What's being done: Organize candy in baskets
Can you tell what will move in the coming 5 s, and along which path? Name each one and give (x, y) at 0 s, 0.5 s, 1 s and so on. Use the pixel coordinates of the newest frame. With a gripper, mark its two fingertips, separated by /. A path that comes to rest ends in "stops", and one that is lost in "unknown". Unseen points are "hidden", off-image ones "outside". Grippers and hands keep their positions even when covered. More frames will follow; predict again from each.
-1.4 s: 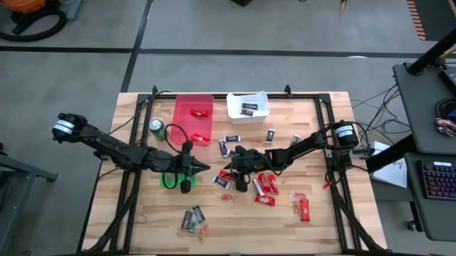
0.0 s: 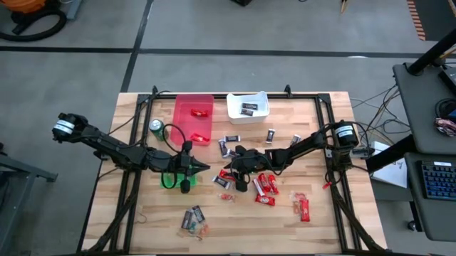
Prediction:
robot's right gripper: (223, 174)/(223, 169) (223, 174)/(223, 169) (225, 183)/(225, 178) (218, 183)/(218, 178) (215, 185)/(214, 180) (217, 184)/(217, 179) (223, 184)/(222, 179) (224, 184)/(224, 179) (226, 187)/(226, 181) (224, 185)/(225, 175) (219, 188)/(220, 178)

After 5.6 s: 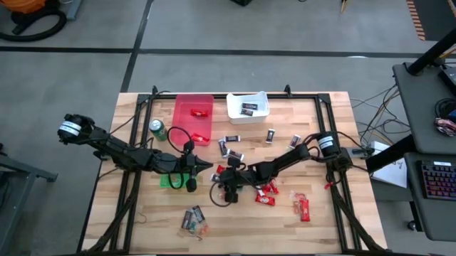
red wrapped candy bar: (226, 171) (226, 170) (226, 170) (226, 170) (226, 170) (226, 170) (226, 170) (225, 171) (223, 168) (220, 163) (218, 158)
robot's left gripper: (213, 165)/(213, 165) (216, 163)/(216, 163) (212, 162)/(212, 162) (212, 170)/(212, 170) (218, 174)/(218, 175) (221, 173)/(221, 175) (214, 170)/(214, 172) (205, 165)/(205, 167) (197, 164)/(197, 166) (196, 164)/(196, 166) (191, 163)/(191, 164)
robot's right gripper: (220, 184)/(221, 177) (221, 183)/(221, 183) (222, 180)/(222, 180) (230, 173)/(230, 173) (231, 173)/(231, 173) (230, 173)/(230, 166) (228, 174)/(228, 167) (229, 175)/(229, 168) (228, 173)/(229, 170) (227, 171)/(228, 168) (222, 158)/(222, 155)

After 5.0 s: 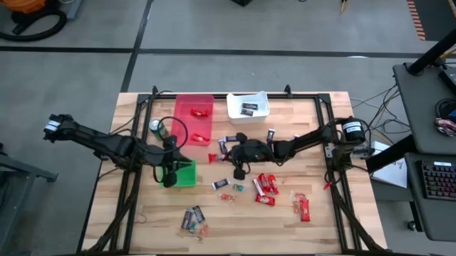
red wrapped candy bar: (218, 158) (210, 141) (201, 124) (201, 118) stops
robot's left gripper: (191, 163)/(191, 164) (186, 156)/(186, 158) (185, 155)/(185, 157) (185, 155)/(185, 157) (186, 156)/(186, 158) (193, 159)/(194, 160) (205, 163)/(205, 165) (218, 161)/(218, 163) (227, 157)/(228, 159) (233, 158)/(233, 160) (235, 155)/(235, 160)
robot's right gripper: (222, 158)/(222, 155) (212, 134)/(212, 132) (204, 121)/(204, 118) (200, 118)/(201, 115) (201, 122)/(204, 114) (222, 135)/(222, 127) (240, 149)/(240, 141) (249, 154)/(250, 146) (256, 159)/(256, 152) (262, 160)/(262, 153) (268, 158)/(268, 151)

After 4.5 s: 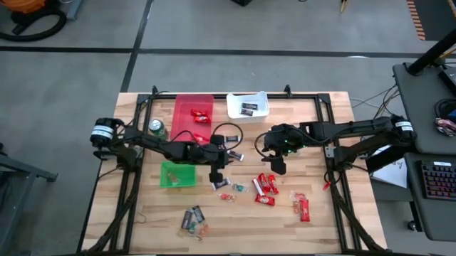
dark chocolate bar with silver ends: (235, 155) (235, 155) (235, 155) (236, 155) (237, 154) (239, 158) (246, 165) (247, 169) (248, 167) (248, 166) (247, 160)
robot's left gripper: (233, 158)/(233, 160) (235, 155)/(235, 160) (236, 149)/(236, 156) (234, 149)/(234, 157) (233, 153)/(233, 156) (236, 159)/(236, 159) (243, 166)/(243, 166) (244, 169)/(244, 169) (245, 167)/(245, 167) (246, 167)/(246, 167) (243, 161)/(242, 164)
robot's right gripper: (262, 160)/(262, 153) (268, 158)/(268, 151) (268, 159)/(268, 152) (268, 160)/(268, 152) (268, 160)/(268, 152) (265, 160)/(265, 153) (259, 160)/(258, 152) (253, 169)/(251, 160) (251, 170)/(249, 162) (250, 167)/(249, 165) (248, 163)/(248, 163)

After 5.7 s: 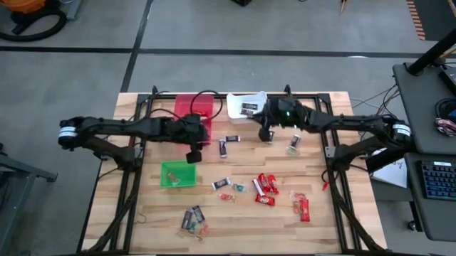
dark chocolate bar with silver ends: (249, 116) (245, 104) (234, 113) stops
teal candy in clear wrapper: (239, 188) (239, 188) (239, 188) (239, 188) (239, 188) (239, 188) (239, 188) (239, 188) (239, 186) (236, 183) (220, 176)
robot's left gripper: (209, 137)/(209, 143) (207, 130)/(207, 135) (206, 130)/(207, 136) (206, 132)/(208, 137) (215, 153)/(216, 159) (233, 167)/(233, 173) (238, 176)/(236, 186) (238, 182)/(237, 191) (238, 184)/(237, 188) (239, 184)/(239, 186) (208, 173)/(208, 175)
robot's right gripper: (249, 117)/(250, 116) (246, 98)/(247, 97) (244, 101)/(246, 99) (246, 105)/(248, 102) (248, 125)/(249, 122) (257, 143)/(258, 140) (261, 148)/(261, 145) stops

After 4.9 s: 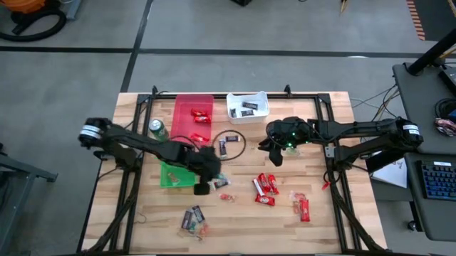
teal candy in clear wrapper: (220, 176) hidden hidden hidden hidden hidden hidden (179, 173) stops
robot's left gripper: (218, 176)/(217, 178) (180, 171)/(180, 173) (167, 175)/(167, 177) (168, 172)/(169, 174) (169, 170)/(170, 176) (179, 168)/(180, 174) (200, 166)/(199, 173) (204, 158)/(204, 166) (205, 155)/(204, 163) (204, 152)/(204, 159) (202, 150)/(201, 157)
robot's right gripper: (258, 148)/(259, 145) (258, 146)/(259, 143) (258, 146)/(259, 143) (258, 146)/(259, 143) (258, 146)/(259, 142) (259, 146)/(260, 142) (284, 133)/(287, 131) (294, 139)/(298, 138) (291, 137)/(295, 136) (287, 142)/(290, 141) (291, 140)/(298, 139)

